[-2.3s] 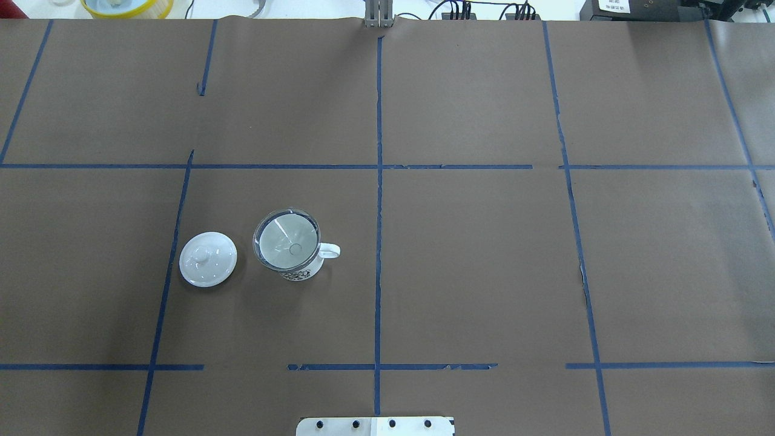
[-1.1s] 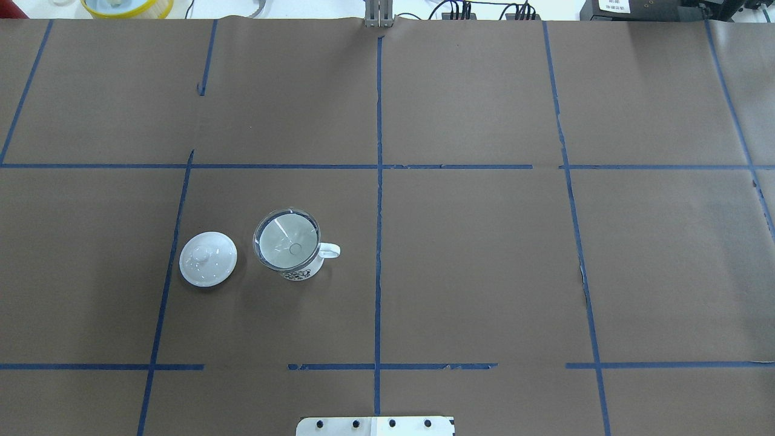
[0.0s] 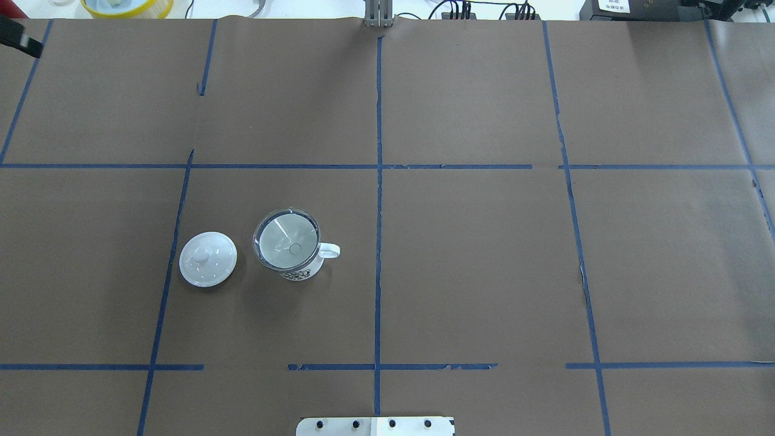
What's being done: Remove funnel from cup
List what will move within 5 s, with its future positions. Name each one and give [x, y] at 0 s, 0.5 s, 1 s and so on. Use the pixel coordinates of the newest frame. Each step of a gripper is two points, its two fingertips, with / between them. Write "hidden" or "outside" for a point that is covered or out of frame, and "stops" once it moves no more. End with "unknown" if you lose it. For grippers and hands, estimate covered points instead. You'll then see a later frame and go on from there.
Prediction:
clear glass funnel: [287, 240] [287, 240] [287, 240] [287, 240] [287, 240] [283, 238] [270, 222] [262, 149] [278, 88] [256, 81] [249, 92]
robot's left gripper: [53, 60]/[101, 63] [204, 129]/[253, 114] [280, 198]/[329, 179] [293, 228]/[341, 212] [305, 235]/[337, 226] [320, 231]/[322, 231] [306, 213]/[308, 212] [290, 115]/[292, 113] [288, 46]/[289, 44] [255, 54]/[255, 52] [249, 72]/[249, 70]

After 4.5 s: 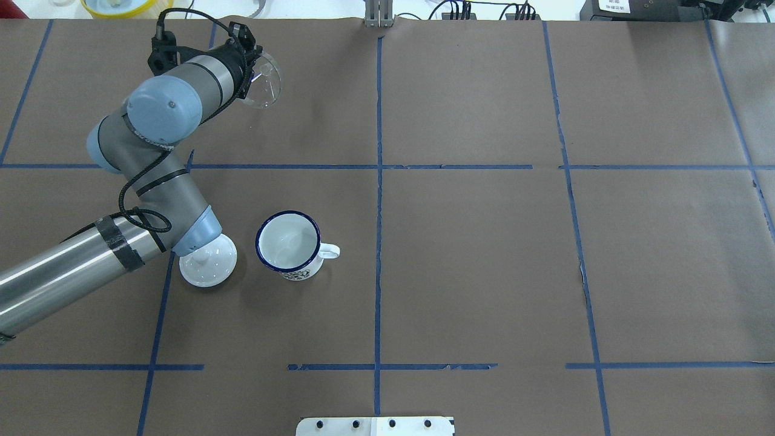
clear glass funnel: [256, 81] [249, 92] stops
robot's left gripper: [255, 54]/[255, 53] [249, 72]/[249, 70] [249, 81]/[252, 54] [246, 94]/[263, 56] [231, 110]/[271, 85] [156, 152]/[206, 139] [139, 215]/[188, 206] [167, 232]/[214, 226] [182, 242]/[227, 237] [183, 248]/[228, 244] [183, 252]/[229, 248]

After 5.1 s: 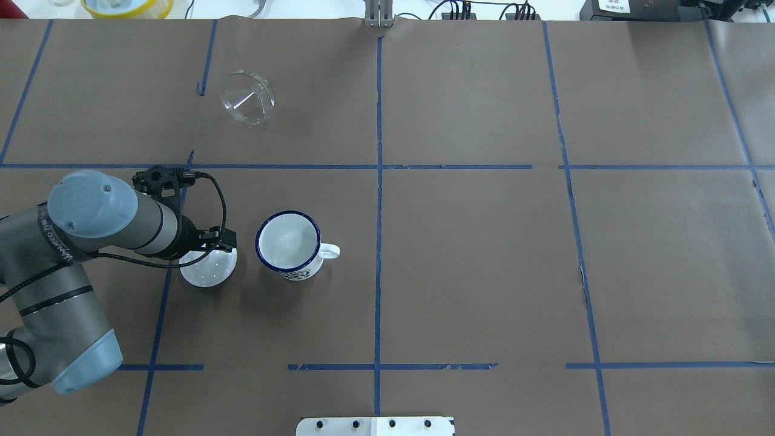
white round lid: [208, 259] [208, 259] [208, 258] [204, 251] [216, 239] [288, 223] [292, 227] [288, 237] stops
robot's left gripper: [182, 254]/[228, 250] [186, 257]/[224, 254] [194, 257]/[213, 256] [191, 252]/[210, 250] [210, 234]/[232, 231] [272, 220]/[293, 213] [277, 229]/[297, 223] [275, 237]/[294, 231] stops

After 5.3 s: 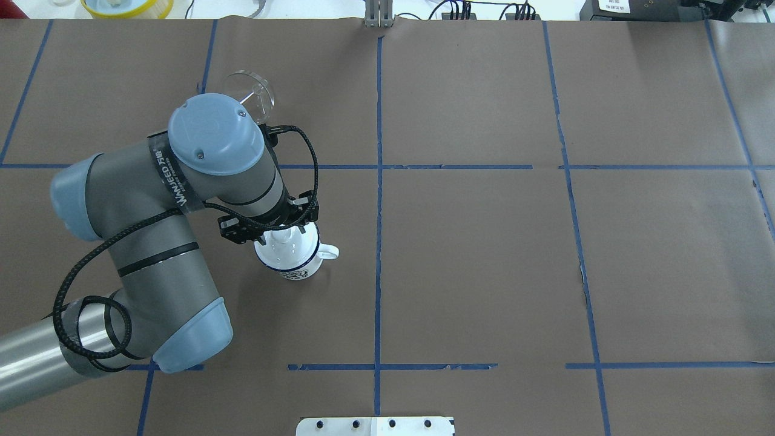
robot's left gripper: [267, 238]/[300, 229] [233, 209]/[289, 199] [73, 116]/[132, 125] outside outside outside outside outside stops

